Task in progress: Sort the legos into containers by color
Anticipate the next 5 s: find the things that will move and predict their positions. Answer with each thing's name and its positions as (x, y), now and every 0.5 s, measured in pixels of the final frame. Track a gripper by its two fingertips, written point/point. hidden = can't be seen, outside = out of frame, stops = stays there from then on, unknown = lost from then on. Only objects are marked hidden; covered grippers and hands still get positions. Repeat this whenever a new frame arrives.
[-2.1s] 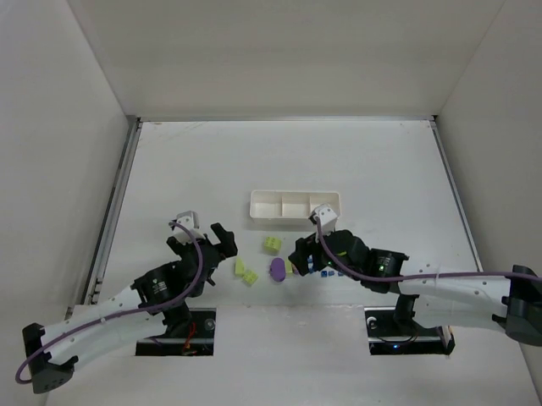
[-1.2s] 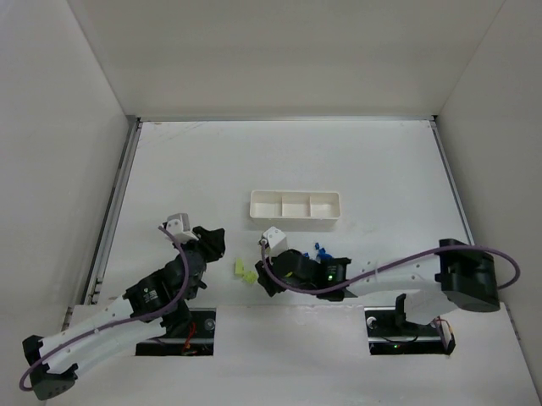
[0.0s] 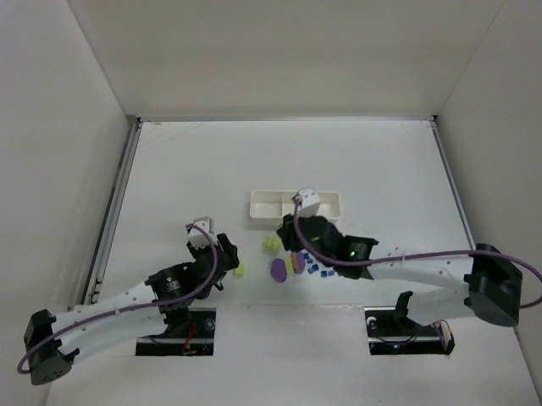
lime square brick: (282, 227) hidden (323, 211) stops
lime oblong brick: (240, 268) hidden hidden hidden hidden hidden hidden (331, 211) stops
robot's left gripper: (218, 249)/(234, 247) (225, 258)/(242, 258) (227, 262)/(243, 262) (237, 259)/(244, 260) (280, 207)/(287, 207) (325, 192)/(331, 193) (320, 193)/(336, 195) (285, 197)/(299, 198) (234, 229)/(248, 227) (215, 231)/(230, 226) (218, 231)/(221, 230)
robot's right gripper: (278, 230)/(287, 227) (322, 200)/(331, 200) (314, 195)/(333, 194) (313, 217)/(332, 215) (346, 214)/(353, 215) (361, 209)/(371, 213) (357, 210)/(370, 216) (313, 225)/(322, 225) (262, 246)/(283, 234) (264, 251)/(278, 238) (267, 248)/(273, 242)

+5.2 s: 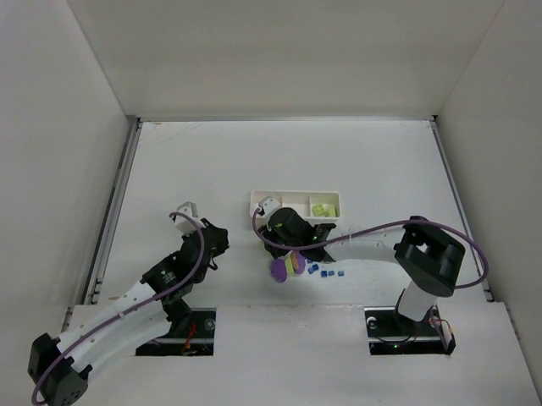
small lime brick: hidden (269, 223) (267, 207) (261, 207) (258, 210) (257, 211) (258, 210) (258, 211) (295, 198) (327, 192) (330, 200)
flat lime brick: hidden (263, 223) (259, 207) (254, 205) (252, 207) (252, 208) (253, 208) (253, 208) (260, 214) (266, 217) hidden
robot's left gripper: (222, 231)/(225, 229) (234, 222)/(246, 217) (245, 216)/(254, 212) (241, 208)/(249, 201) (243, 201)/(247, 195) (241, 205)/(247, 198) (246, 209)/(250, 203) (245, 208)/(248, 203) (242, 209)/(245, 204) (273, 213)/(280, 210) (290, 206)/(299, 204)
robot's right gripper: (267, 246)/(273, 240) (267, 216)/(273, 214) (267, 206)/(269, 208) (261, 204)/(261, 207) (257, 210)/(257, 214) (258, 209)/(257, 214) (257, 209)/(257, 213) (257, 209)/(257, 213) (292, 198)/(292, 202) (327, 192)/(333, 195) (328, 205)/(338, 206)

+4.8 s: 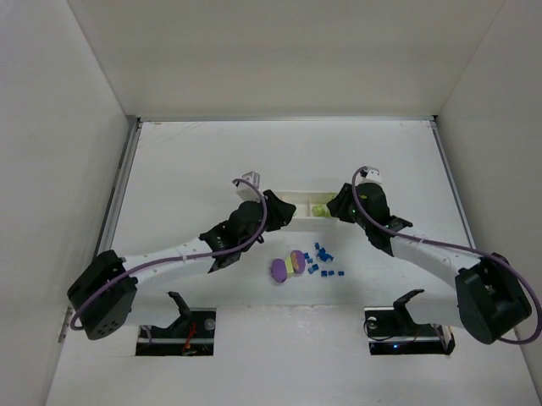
robot's left gripper: (285, 208)/(293, 206) (300, 203)/(308, 202) (324, 201)/(333, 201) (322, 203)/(336, 204) (308, 201)/(320, 202) (274, 232)/(286, 233) (266, 238)/(278, 240) (262, 241)/(274, 243) (273, 260)/(283, 263) (276, 264)/(286, 268) (284, 275)/(295, 280)
robot's right gripper: (329, 203)/(337, 205) (330, 198)/(344, 201) (346, 205)/(354, 207) (348, 200)/(361, 205) (335, 219)/(340, 220) (310, 250)/(329, 247) (316, 258)/(332, 253) (322, 251)/(324, 250) (306, 219)/(309, 219) (314, 249)/(324, 246) (320, 252)/(323, 251)

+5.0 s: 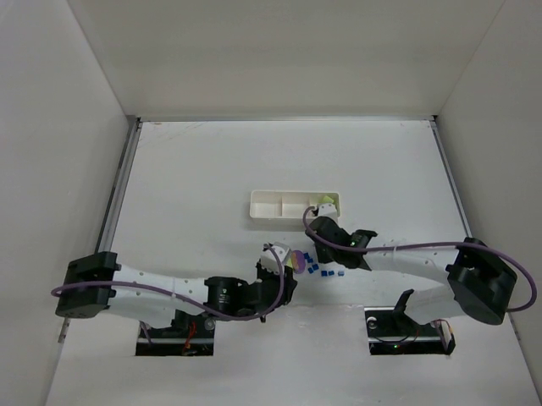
purple and lime lego piece: (281, 268) hidden hidden hidden hidden hidden hidden (276, 244) stops
purple and orange lego piece: (297, 262) (297, 262) (297, 261) (295, 253) (293, 247) hidden hidden hidden hidden hidden (293, 247)
large blue lego piece: hidden (318, 222) (307, 207) (301, 210) stops
robot's left gripper: (286, 276)/(296, 281) (294, 276)/(304, 280) (296, 271)/(304, 273) (292, 273)/(298, 275) (281, 254)/(288, 254) (308, 247)/(321, 251) (311, 239)/(322, 243) (315, 238)/(318, 240) (309, 211)/(313, 211) (289, 203)/(293, 204) (286, 198)/(296, 198)
robot's right gripper: (320, 251)/(323, 251) (321, 230)/(322, 230) (306, 207)/(307, 207) (296, 202)/(308, 201) (327, 224)/(335, 224) (335, 228)/(338, 228) (341, 223)/(347, 224) (338, 227)/(350, 231) (334, 236)/(344, 239) (324, 247)/(335, 248) (324, 249)/(331, 249)

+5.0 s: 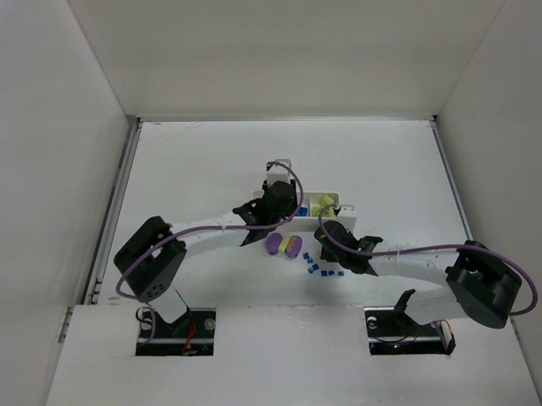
robot's left gripper: (286, 198)/(296, 198) (284, 240)/(295, 243) (286, 256)/(297, 260) (288, 261)/(298, 265) (305, 259)/(317, 262) (301, 251)/(313, 253) (303, 250)/(311, 251) (297, 255)/(308, 256) (302, 259)/(311, 261) (302, 260)/(314, 262) (299, 249)/(310, 251)
robot's right gripper: (324, 249)/(331, 249) (328, 245)/(332, 245) (305, 210)/(308, 210) (296, 203)/(307, 203) (322, 213)/(332, 214) (324, 220)/(333, 221) (321, 222)/(330, 223) stops

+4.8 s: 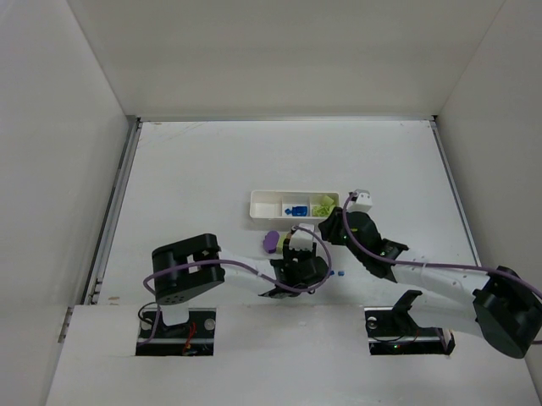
purple and lime lego piece: (274, 242) (274, 242) (274, 242) (274, 242) (274, 242) (274, 242) (273, 242) (267, 241) (254, 239) (250, 239) (249, 240)
robot's left gripper: (297, 253)/(309, 255) (303, 249)/(311, 250) (302, 253)/(310, 254) (303, 252)/(308, 253) (287, 205)/(293, 204) (287, 202)/(299, 202) (248, 227)/(263, 225) (237, 248)/(255, 244) (236, 250)/(254, 243) (237, 251)/(254, 245) (230, 248)/(248, 242)
robot's right gripper: (320, 224)/(328, 225) (325, 221)/(336, 223) (325, 219)/(337, 221) (330, 218)/(343, 221) (338, 218)/(350, 222) (327, 228)/(336, 229) (283, 241)/(305, 240) (276, 241)/(294, 242) (282, 240)/(288, 241) (283, 239)/(295, 240) (272, 241)/(286, 241)

